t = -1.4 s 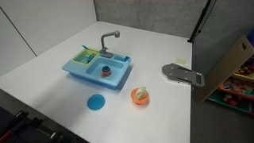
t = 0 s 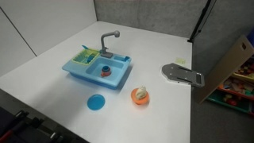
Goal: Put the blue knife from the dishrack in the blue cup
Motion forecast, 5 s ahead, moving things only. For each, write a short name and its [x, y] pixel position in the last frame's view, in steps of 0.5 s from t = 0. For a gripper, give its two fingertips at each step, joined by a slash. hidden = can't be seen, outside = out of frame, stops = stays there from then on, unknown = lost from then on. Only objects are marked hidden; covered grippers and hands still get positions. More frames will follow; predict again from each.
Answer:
gripper: outside [65, 10]/[53, 5] [75, 17]/[64, 13] [78, 24]/[67, 21] [83, 33]/[74, 30] [82, 34]/[73, 30] [86, 41]/[77, 38] [87, 46]/[79, 42] [86, 43]/[79, 39] stops

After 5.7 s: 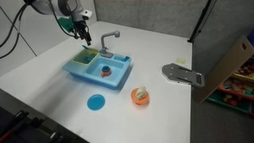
gripper: [89, 45]/[83, 40] [88, 49]/[82, 43] [87, 49]/[81, 44] [87, 50]/[81, 45] [87, 50]/[82, 46] [86, 49]/[84, 48] [86, 49]/[86, 49] [88, 49]/[85, 47] [89, 49]/[83, 45] [89, 49]/[86, 47] [90, 46]/[90, 46]

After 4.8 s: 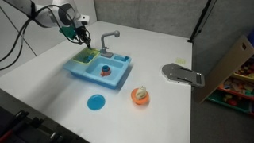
blue toy knife: [90, 48] [91, 45] [91, 42] [91, 41] [92, 45] [93, 49] [101, 56] [105, 59] [105, 61] [105, 62] [105, 63]
gripper: [89, 47]/[89, 47] [91, 45]/[91, 45] [91, 41]/[91, 41] [89, 37]/[89, 37] [88, 40]/[88, 40] [93, 48]/[93, 47] [101, 54]/[101, 53] [105, 56]/[105, 56] [105, 58]/[105, 58] [106, 60]/[105, 59] [104, 60]/[104, 60]

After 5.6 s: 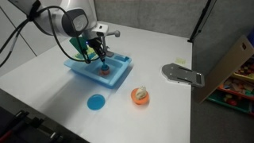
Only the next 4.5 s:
gripper: [103, 61]/[103, 61] [104, 64]/[103, 63] [106, 66]/[101, 61] [106, 63]/[99, 57] [102, 58]/[94, 52] [95, 50]/[85, 45] [87, 39]/[75, 35] [79, 26]/[63, 23] [69, 7]/[52, 4] outside

